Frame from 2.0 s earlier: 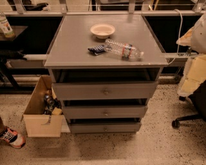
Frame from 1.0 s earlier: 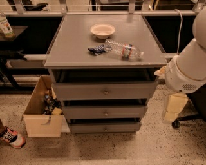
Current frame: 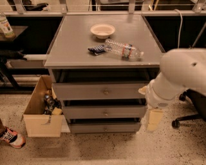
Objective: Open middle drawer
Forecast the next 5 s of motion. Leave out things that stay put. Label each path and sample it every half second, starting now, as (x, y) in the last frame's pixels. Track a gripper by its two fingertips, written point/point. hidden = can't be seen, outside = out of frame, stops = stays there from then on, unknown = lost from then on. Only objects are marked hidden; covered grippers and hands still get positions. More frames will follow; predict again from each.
robot gripper: (139, 91)/(150, 131) (132, 96)/(139, 134) (128, 100)/(135, 136) (126, 107)/(135, 141) (126, 114)/(136, 146) (125, 116)/(134, 148) (125, 116)/(133, 147) (127, 111)/(133, 141) (128, 106)/(133, 135) (128, 103)/(132, 131) (128, 102)/(131, 128)

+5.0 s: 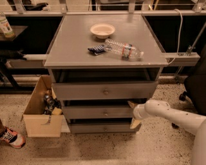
robot gripper: (128, 102)/(131, 128) (127, 102)/(129, 126) (126, 104)/(127, 121) (125, 106)/(125, 117) (124, 106)/(125, 117) (124, 108)/(125, 115) (124, 109)/(125, 115) (123, 108)/(125, 123) (124, 106)/(128, 129) (124, 104)/(129, 132) (121, 104)/(128, 133)

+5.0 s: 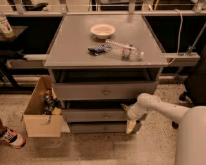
gray wooden drawer: (105, 112) (105, 113) (105, 114) (105, 115) (105, 117) (105, 117) (105, 117) (105, 117) (105, 117) (105, 119) (105, 122)
robot gripper: (121, 104)/(128, 133) (120, 107)/(124, 127) (120, 110)/(122, 125) (119, 113)/(121, 125) (119, 115)/(121, 125) (117, 113)/(121, 129) (116, 108)/(125, 135) (115, 113)/(125, 141) (113, 116)/(122, 141) (113, 120)/(118, 139) (112, 126)/(117, 140)

